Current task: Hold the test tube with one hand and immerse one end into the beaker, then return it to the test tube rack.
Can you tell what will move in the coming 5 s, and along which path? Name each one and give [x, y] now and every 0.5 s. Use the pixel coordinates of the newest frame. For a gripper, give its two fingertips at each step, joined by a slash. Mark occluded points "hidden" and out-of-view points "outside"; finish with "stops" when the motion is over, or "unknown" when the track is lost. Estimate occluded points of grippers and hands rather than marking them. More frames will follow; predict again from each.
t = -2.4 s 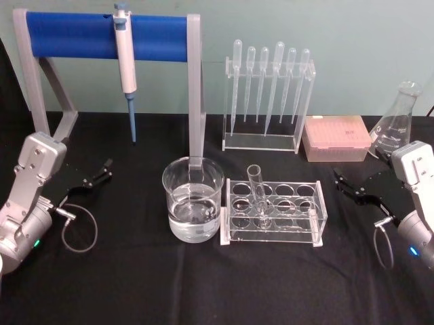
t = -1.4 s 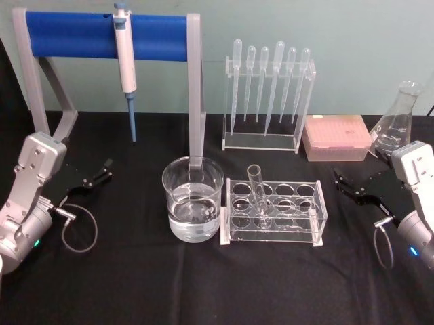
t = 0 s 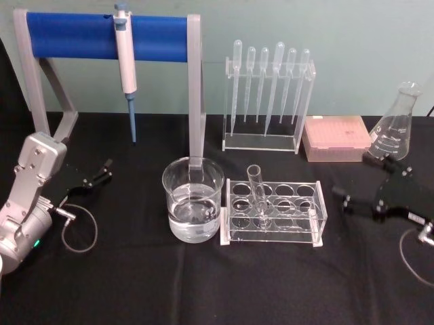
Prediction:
glass test tube: [258, 197] [258, 197] [258, 197] [258, 197] [258, 197] [258, 197] [259, 197] [260, 197] [263, 187] [268, 164] [269, 143]
robot's right gripper: [336, 192]/[365, 160] [314, 238]/[329, 192] [278, 239]/[289, 192] [256, 221]/[268, 176] [244, 213]/[257, 169] [245, 210]/[256, 172] [249, 199]/[254, 181] [251, 195]/[254, 185] [255, 184]/[259, 175] [263, 154]/[268, 146] [263, 128]/[267, 119]

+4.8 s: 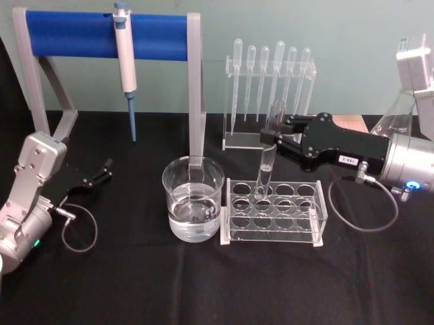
glass test tube: [269, 150] [268, 132] [268, 130] [268, 130] [268, 130] [268, 130] [268, 130] [268, 130] [268, 130] [264, 129] [243, 123]
robot's right gripper: [264, 139]/[269, 131] [262, 119]/[267, 110] [263, 118]/[267, 109] [263, 118]/[267, 109] [263, 118]/[267, 109] [263, 118]/[267, 109] [263, 118]/[267, 109] [263, 118]/[267, 109] [263, 118]/[267, 109] [263, 118]/[267, 109] [258, 115]/[263, 106]

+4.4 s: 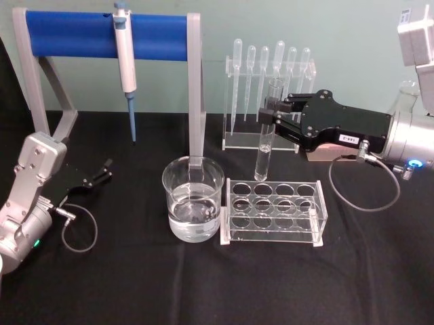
glass test tube: [268, 130] [248, 124] [227, 118] [208, 116] [197, 126] [196, 136] [200, 148] [200, 161] [201, 173] [201, 182] [201, 182]
robot's right gripper: [263, 118]/[267, 109] [262, 118]/[266, 109] [233, 102]/[238, 93] [199, 102]/[204, 93] [189, 113]/[194, 104] [188, 124]/[193, 116] [192, 139]/[196, 130] [193, 155]/[198, 146] [192, 167]/[197, 159] [193, 173]/[198, 164] [193, 173]/[198, 165]

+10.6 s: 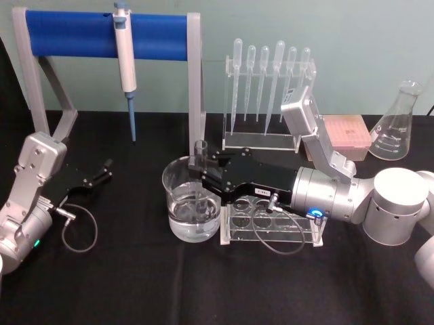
glass test tube: [201, 182] [201, 182] [201, 182] [201, 182] [201, 182] [201, 182] [201, 182] [201, 182] [201, 181] [199, 165] [203, 122]
robot's right gripper: [193, 173]/[198, 165] [193, 173]/[198, 165] [193, 173]/[198, 165] [193, 173]/[198, 165] [193, 173]/[198, 165] [193, 173]/[198, 165] [193, 173]/[198, 165] [193, 173]/[198, 165] [193, 173]/[198, 165] [191, 158]/[195, 150] [196, 110]/[201, 101]

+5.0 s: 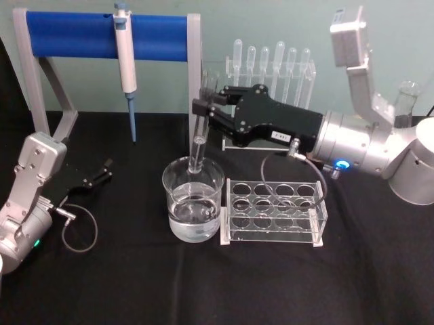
glass test tube: [203, 122] [250, 109] [262, 130] [274, 151] [276, 166] [271, 175] [269, 181] [269, 184] [266, 187] [263, 191] [259, 194]
robot's right gripper: [196, 110]/[201, 101] [245, 96]/[250, 87] [276, 124]/[281, 116] [277, 142]/[282, 134] [272, 153]/[277, 145] [266, 164]/[271, 156] [265, 171]/[270, 164] [263, 176]/[268, 168] [260, 179]/[269, 165] [265, 153]/[285, 128] [302, 107]/[337, 97]

